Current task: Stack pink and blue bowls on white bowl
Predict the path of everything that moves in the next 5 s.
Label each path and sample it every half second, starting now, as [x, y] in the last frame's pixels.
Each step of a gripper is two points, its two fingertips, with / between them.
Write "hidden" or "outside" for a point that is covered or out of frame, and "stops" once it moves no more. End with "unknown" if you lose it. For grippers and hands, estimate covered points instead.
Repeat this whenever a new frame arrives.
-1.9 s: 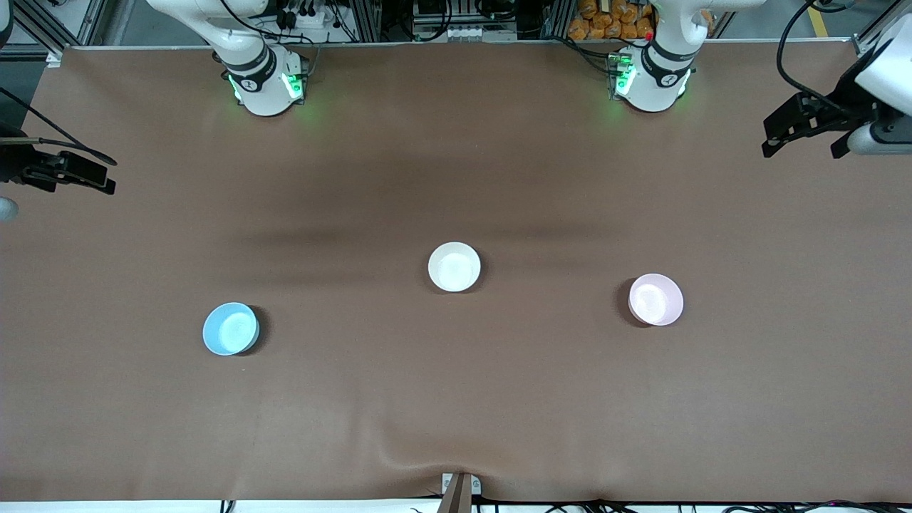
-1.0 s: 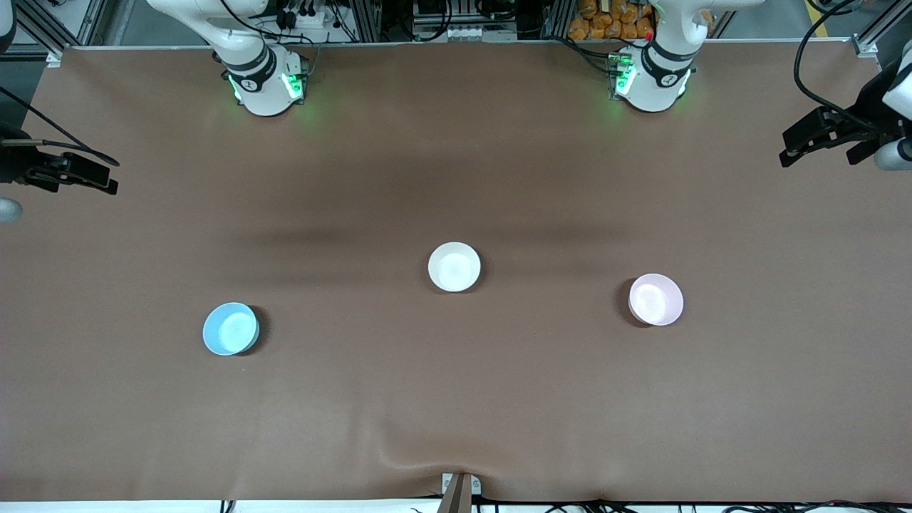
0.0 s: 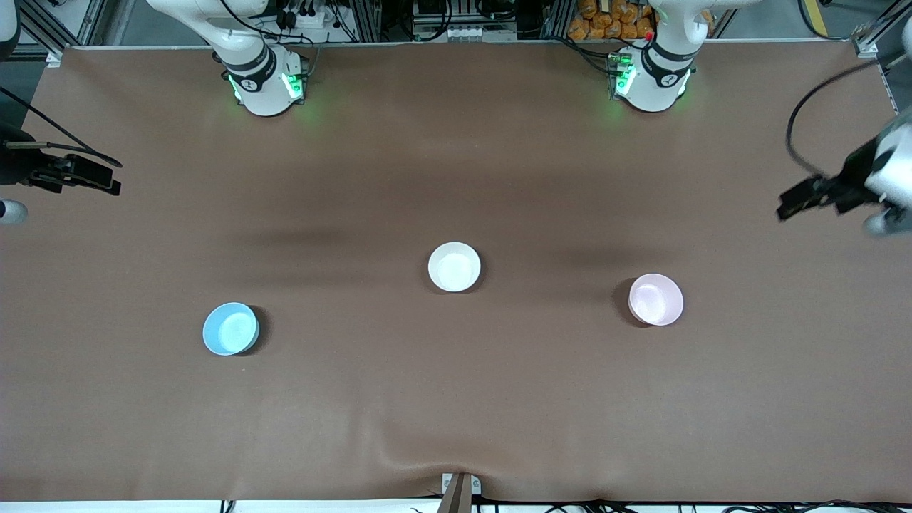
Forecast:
pink bowl: [656, 299] [656, 299] [656, 299] [656, 299] [638, 286] [598, 257] [530, 238] [473, 243] [456, 252] [455, 259] [453, 261]
robot's left gripper: [781, 218]/[834, 211] [727, 269]/[769, 262] [682, 292]/[718, 288] [668, 300]/[691, 297] [670, 299]/[671, 298] [647, 262]/[648, 262] [554, 235]/[555, 235] [493, 246]/[494, 246] [477, 256]/[479, 256] stops
robot's right gripper: [64, 188]/[117, 189] [65, 188]/[118, 189] [65, 188]/[118, 190] [65, 188]/[118, 190] [65, 188]/[118, 190] [65, 189]/[118, 191] [68, 192]/[120, 193] [80, 228]/[128, 233] [101, 271]/[146, 276] [166, 298]/[206, 306] [186, 310]/[224, 317]

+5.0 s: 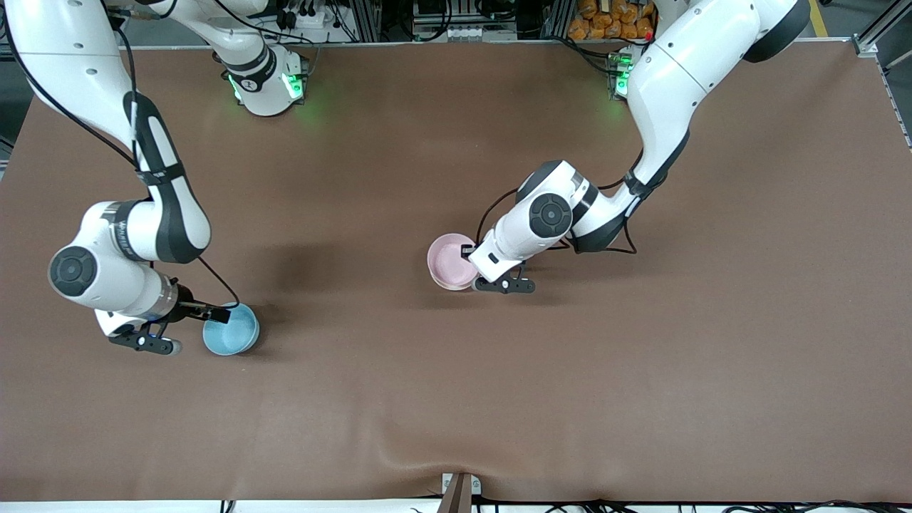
blue bowl: [231, 329] [230, 327] [230, 324] [226, 323] [224, 316] [270, 298] [387, 263] [445, 248] [450, 252] [456, 256] [457, 259]
robot's left gripper: [475, 261]/[476, 261] [472, 267]/[485, 267] [531, 294]/[574, 290] [623, 246]/[674, 235] [706, 214]/[765, 206] [751, 182]/[815, 173] [773, 168]/[836, 157] [764, 165]/[827, 155] [746, 158]/[809, 150] stops
robot's right gripper: [188, 311]/[225, 318] [194, 311]/[228, 320] [210, 314]/[222, 318] [210, 318]/[211, 318] [193, 313]/[195, 314] [253, 296]/[255, 296] [365, 259]/[366, 260] [426, 242]/[427, 243] [439, 242]/[440, 242] [438, 250]/[439, 251] [438, 252]/[441, 253]

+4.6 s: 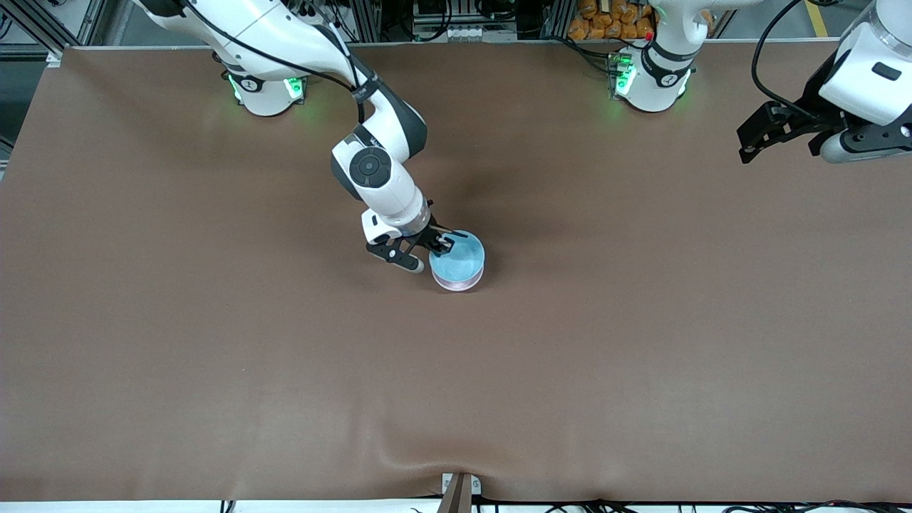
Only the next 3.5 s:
robot's left gripper: [745, 158]/[808, 151] [745, 162]/[808, 154] [743, 165]/[806, 157] [742, 164]/[805, 156] [742, 163]/[805, 156] [744, 162]/[806, 155] [776, 159]/[839, 149] [777, 157]/[840, 148]
robot's right gripper: [438, 251]/[439, 252] [436, 251]/[443, 254] [420, 247]/[452, 260] [360, 251]/[397, 263] [263, 258]/[303, 265] [153, 249]/[197, 249] [86, 193]/[141, 191] [76, 187]/[132, 184]

